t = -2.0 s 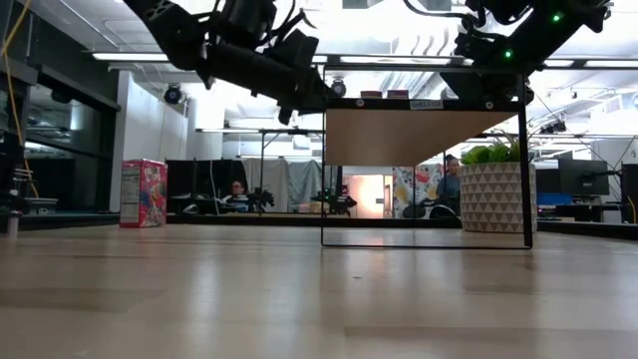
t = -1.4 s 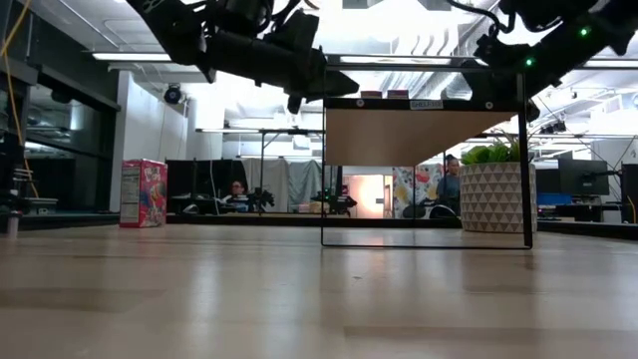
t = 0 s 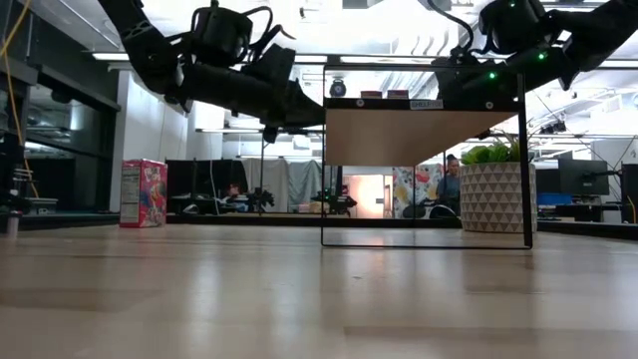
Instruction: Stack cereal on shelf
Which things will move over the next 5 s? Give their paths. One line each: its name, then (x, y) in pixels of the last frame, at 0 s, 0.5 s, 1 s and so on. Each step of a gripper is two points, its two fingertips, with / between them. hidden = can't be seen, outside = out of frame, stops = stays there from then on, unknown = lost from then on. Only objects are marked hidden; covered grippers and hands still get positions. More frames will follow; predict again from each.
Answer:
yellow Corn Pops cereal box: hidden hidden hidden hidden hidden (374, 110) (388, 106) (412, 100) (411, 98) (410, 98) (407, 101)
robot's left gripper: (333, 120)/(333, 120) (327, 129)/(327, 129) (323, 132)/(323, 132) (323, 134)/(323, 134) (323, 133)/(323, 133) (323, 133)/(323, 133) (316, 116)/(316, 116) stops
robot's right gripper: (411, 126)/(411, 126) (409, 130)/(409, 130) (407, 120)/(407, 120) (405, 99)/(405, 99) (397, 102)/(397, 102) (401, 110)/(401, 110) (410, 115)/(410, 115) (412, 120)/(412, 120) (409, 112)/(409, 112) (409, 111)/(409, 111) (419, 122)/(419, 122)

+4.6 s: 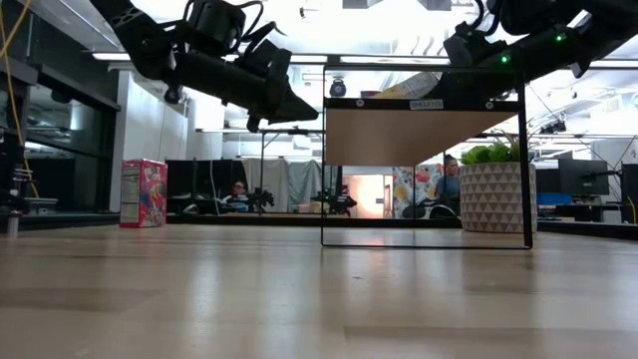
yellow Corn Pops cereal box: (410, 98) (406, 102) (404, 109) (404, 112) hidden hidden (409, 112) (409, 112) (409, 112) (409, 112) hidden
robot's left gripper: (317, 117)/(317, 117) (317, 116)/(317, 116) (317, 116)/(317, 116) (317, 116)/(317, 116) (317, 116)/(317, 116) (317, 116)/(317, 116) (318, 110)/(318, 110) (307, 102)/(307, 102) stops
robot's right gripper: (409, 111)/(409, 111) (420, 121)/(420, 121) (419, 105)/(419, 105) (417, 106)/(417, 106) (412, 101)/(412, 101) (410, 100)/(410, 100) (408, 92)/(408, 92) (416, 83)/(428, 89) (451, 104)/(467, 111) (440, 97)/(454, 105) (435, 101)/(451, 107)

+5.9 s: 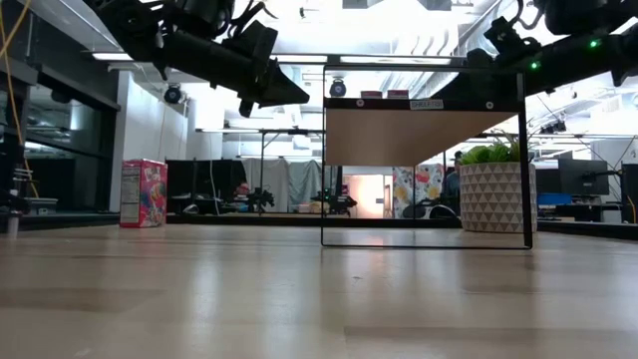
yellow Corn Pops cereal box: hidden hidden hidden (409, 112) (409, 111) (407, 103) (404, 65) (408, 51) (405, 70) (411, 83) (418, 90)
robot's right gripper: (429, 98)/(449, 108) (430, 102)/(452, 111) (416, 116)/(435, 126) (415, 117)/(431, 129) (417, 116)/(427, 123) (417, 111)/(423, 117) (414, 35)/(419, 42) (424, 34)/(429, 39) (404, 61)/(413, 65) (407, 73)/(418, 79) (411, 81)/(422, 85)

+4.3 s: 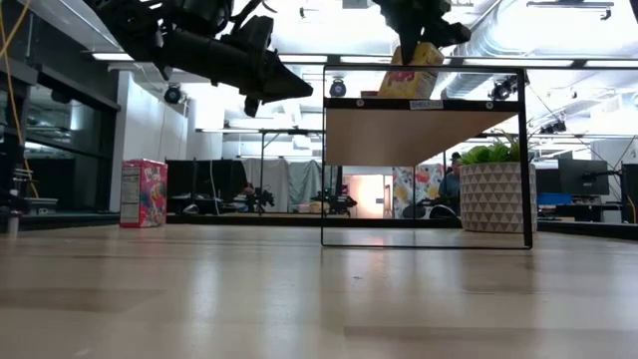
yellow Corn Pops cereal box: (410, 80) (414, 87) (422, 95) (415, 93) (399, 96) stops
robot's left gripper: (312, 92)/(312, 92) (311, 93)/(311, 93) (310, 97)/(310, 97) (311, 94)/(311, 94) (311, 94)/(311, 94) (311, 94)/(311, 94) (311, 94)/(311, 94) (316, 82)/(316, 82) (349, 96)/(349, 96) (379, 107)/(379, 107) (377, 117)/(377, 117)
robot's right gripper: (405, 68)/(416, 74) (408, 75)/(419, 80) (421, 97)/(431, 100) (413, 87)/(425, 92) (410, 86)/(430, 94) (410, 75)/(426, 90) (424, 54)/(438, 67) (477, 83)/(483, 90) (453, 94)/(454, 94) (457, 98)/(457, 98) (439, 102)/(439, 102)

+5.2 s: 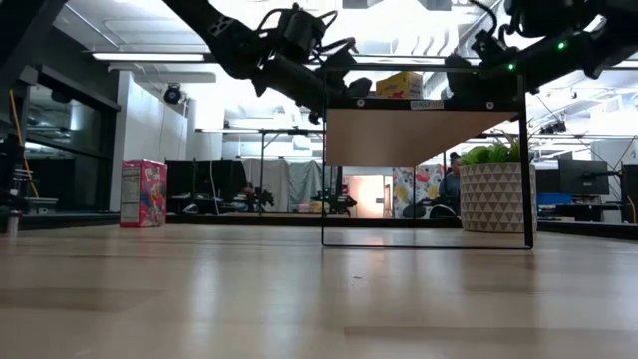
yellow Corn Pops cereal box: (399, 96) (400, 96) (400, 96) (400, 96) (398, 96) (400, 96) (404, 96) stops
robot's left gripper: (375, 126)/(375, 126) (379, 127)/(379, 127) (380, 126)/(380, 126) (377, 130)/(377, 130) (380, 128)/(380, 128) (393, 133)/(393, 133) (395, 134)/(395, 134) (394, 119)/(394, 119) (392, 119)/(392, 119) (358, 92)/(358, 92) (293, 56)/(293, 56)
robot's right gripper: (437, 113)/(437, 113) (426, 123)/(426, 123) (423, 119)/(423, 119) (422, 119)/(422, 119) (418, 117)/(418, 117) (417, 116)/(417, 116) (419, 117)/(419, 117) (424, 116)/(424, 116) (427, 122)/(427, 122) (449, 115)/(449, 115) (439, 67)/(439, 67)

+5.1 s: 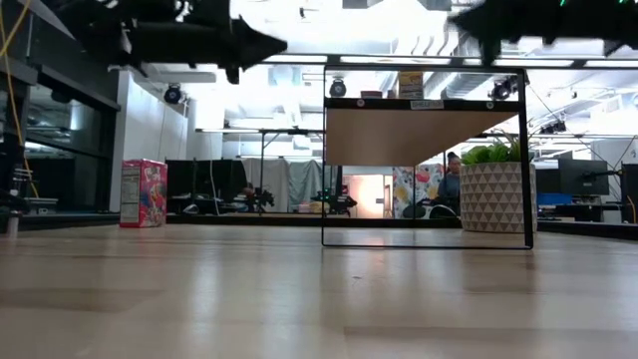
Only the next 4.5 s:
robot's right gripper: (439, 22)/(439, 22) outside outside outside outside outside outside outside outside outside

